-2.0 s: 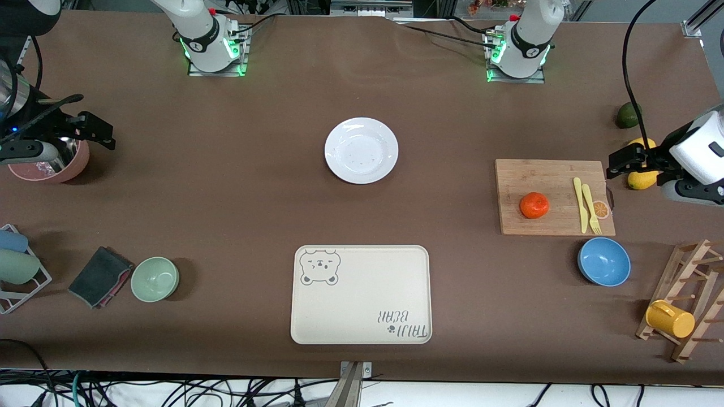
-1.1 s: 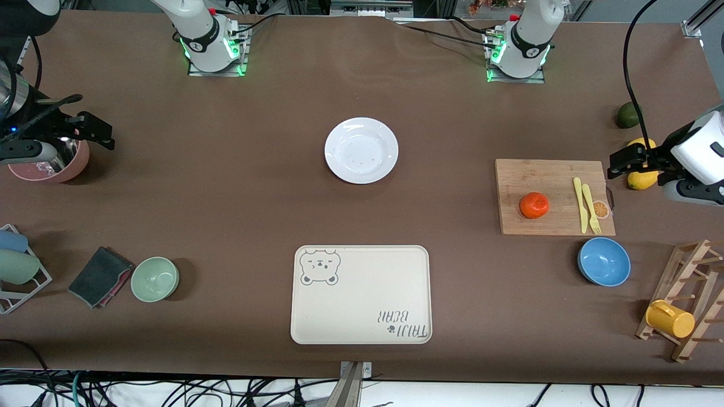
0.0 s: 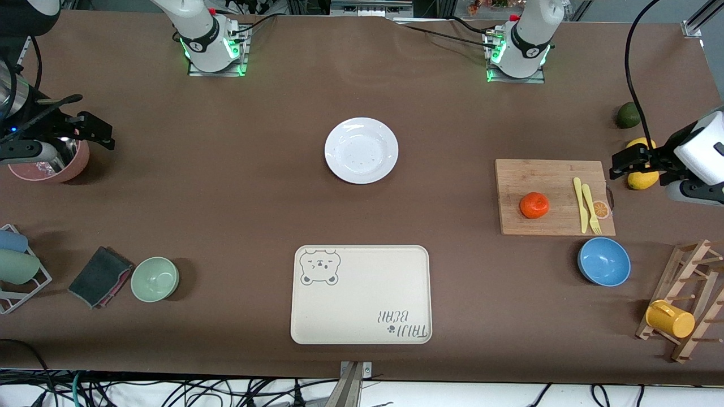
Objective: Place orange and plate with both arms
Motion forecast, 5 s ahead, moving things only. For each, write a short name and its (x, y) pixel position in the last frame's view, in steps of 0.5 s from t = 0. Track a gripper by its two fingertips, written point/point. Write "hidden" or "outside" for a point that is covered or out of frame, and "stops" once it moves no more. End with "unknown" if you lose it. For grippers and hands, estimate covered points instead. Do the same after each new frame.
robot's left gripper: (613, 174)/(659, 180) (620, 175)/(666, 180) (602, 189)/(644, 194) (558, 206)/(593, 210) (541, 205)/(572, 207) (529, 204)/(560, 206) (526, 202)/(556, 204) (524, 204)/(554, 205) (523, 204)/(552, 205) (521, 204)/(551, 205) (522, 205)/(546, 204)

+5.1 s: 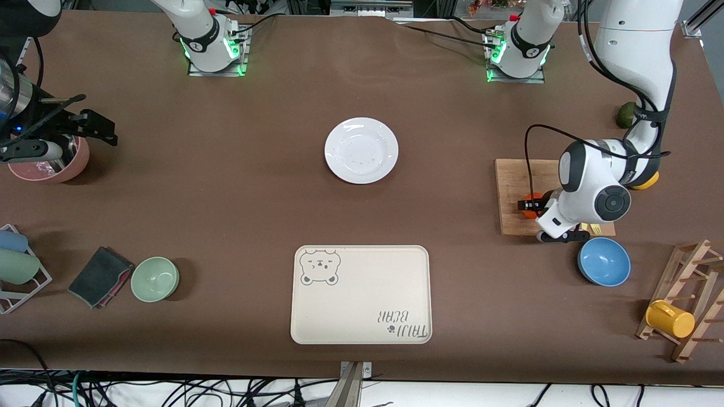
orange: (535, 206) (514, 197) (492, 189) (466, 177) hidden hidden hidden (362, 146) stops
robot's left gripper: (522, 205)/(545, 204) (516, 206)/(538, 204) (480, 192)/(503, 189) (434, 169)/(457, 165) (381, 141)/(404, 137) (348, 134)/(368, 129) (351, 143)/(371, 137) (351, 156)/(377, 146) (400, 186)/(430, 176) (470, 209)/(502, 202) (507, 219)/(541, 212)
robot's right gripper: (70, 144)/(114, 142) (70, 144)/(114, 141) (70, 144)/(114, 141) (70, 144)/(114, 141) (70, 143)/(114, 141) (70, 143)/(114, 141) (72, 142)/(116, 139) (85, 136)/(127, 133) (130, 141)/(165, 134) (214, 160)/(238, 151) (277, 162)/(292, 152)

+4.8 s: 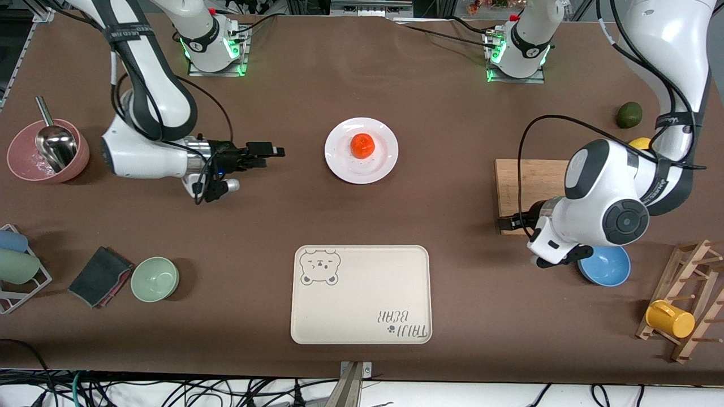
orange: (362, 146) (362, 146) (362, 146) (363, 145) (363, 145) (364, 145) (367, 147) (372, 163) (376, 179) (367, 227) (363, 266)
white plate: (361, 150) (361, 150) (361, 150) (363, 149) (363, 149) (364, 149) (366, 151) (370, 168) (374, 185) (363, 234) (360, 272)
robot's left gripper: (502, 219)/(534, 212) (519, 208)/(555, 201) (570, 184)/(614, 177) (581, 166)/(626, 162) (592, 166)/(635, 165) (599, 172)/(642, 171) (600, 174)/(644, 175) (602, 179)/(646, 179) stops
robot's right gripper: (265, 163)/(282, 153) (302, 166)/(316, 155) (322, 165)/(332, 156) (328, 161)/(336, 154) (331, 158)/(339, 152) (335, 156)/(338, 154) (337, 158)/(338, 157) (340, 165)/(340, 164) (343, 187)/(344, 187) (328, 231)/(329, 230) (325, 272)/(326, 271)

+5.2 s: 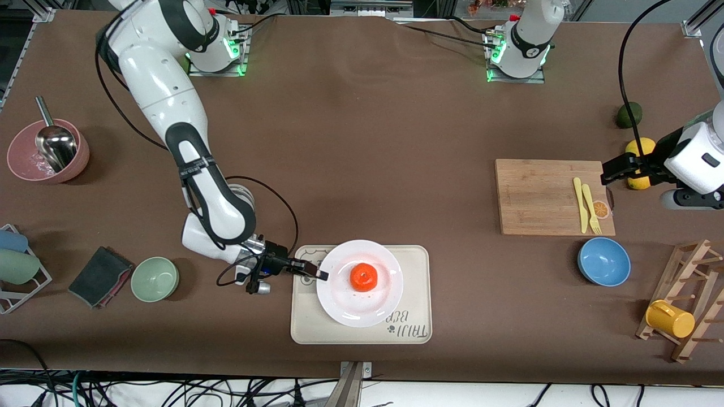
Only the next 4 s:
robot's right gripper: (327, 277)/(327, 277) (330, 283)/(334, 283) (313, 287)/(333, 277) (257, 274)/(282, 256) (155, 222)/(187, 201) (103, 154)/(145, 144) (75, 157)/(117, 150) (61, 137)/(105, 133) (61, 139)/(105, 137)

